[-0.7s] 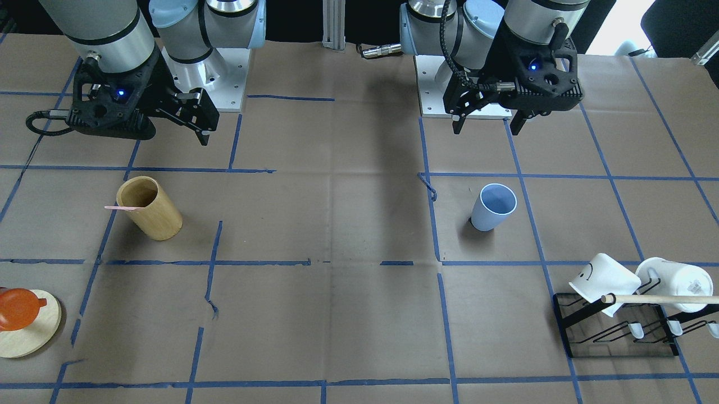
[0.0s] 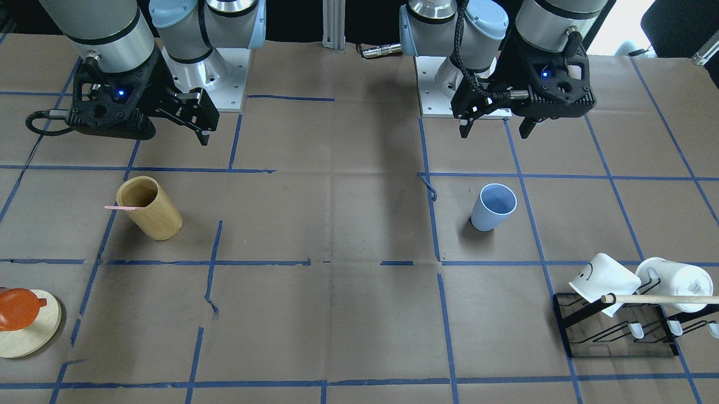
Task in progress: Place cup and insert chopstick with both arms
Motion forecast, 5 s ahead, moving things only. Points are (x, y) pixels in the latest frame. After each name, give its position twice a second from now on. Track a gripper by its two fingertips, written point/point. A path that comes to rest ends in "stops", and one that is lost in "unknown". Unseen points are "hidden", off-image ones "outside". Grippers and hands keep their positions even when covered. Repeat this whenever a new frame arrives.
light blue cup: (493, 208) (493, 208) (493, 208) (493, 208) (493, 208) (488, 210) (449, 228) (365, 250) (347, 251) (329, 251) (329, 251)
pink chopstick: (127, 208) (127, 208) (127, 208) (127, 208) (127, 208) (127, 208) (127, 208) (127, 208) (127, 208) (127, 207) (113, 176)
robot's left gripper: (522, 135)/(467, 134) (517, 152)/(467, 153) (499, 194)/(456, 191) (495, 204)/(456, 198) (482, 205)/(462, 203) (473, 207)/(471, 206) (436, 221)/(433, 221) (344, 247)/(342, 247) (318, 250)/(315, 250) (335, 244)/(307, 246) (421, 203)/(370, 200)
robot's right gripper: (204, 141)/(146, 135) (204, 142)/(146, 135) (202, 142)/(145, 136) (198, 144)/(140, 138) (134, 155)/(74, 152) (110, 191)/(54, 188) (136, 215)/(86, 211) (137, 220)/(97, 216) (121, 223)/(110, 222) (108, 223)/(106, 223) (83, 200)/(80, 200)

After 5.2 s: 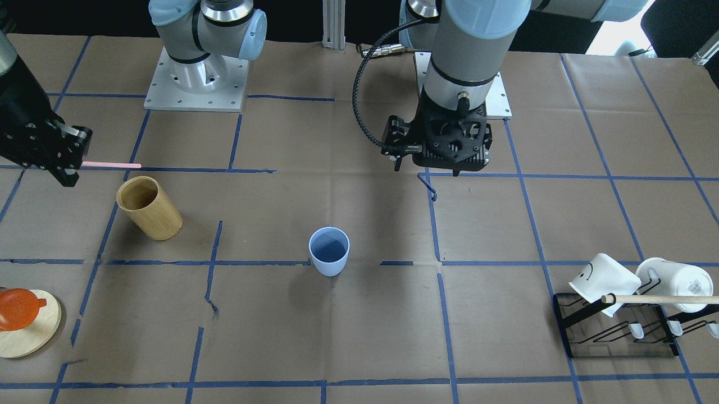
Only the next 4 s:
pink chopstick: (109, 165) (138, 157) (160, 151) hidden hidden hidden hidden (328, 261) (328, 261)
robot's left gripper: (451, 174)/(398, 169) (491, 131)/(438, 124) (507, 126)/(453, 121) (541, 132)/(487, 132) (548, 144)/(496, 145) (542, 149)/(490, 150) (544, 150)/(492, 151) (553, 144)/(497, 144) (525, 125)/(465, 119)
robot's right gripper: (73, 182)/(70, 181) (97, 150)/(94, 150) (166, 197)/(163, 197) (273, 261)/(270, 261) (325, 288)/(322, 288) (324, 288)/(320, 288) (332, 285)/(303, 284) (283, 218)/(221, 214) (206, 155)/(146, 149)

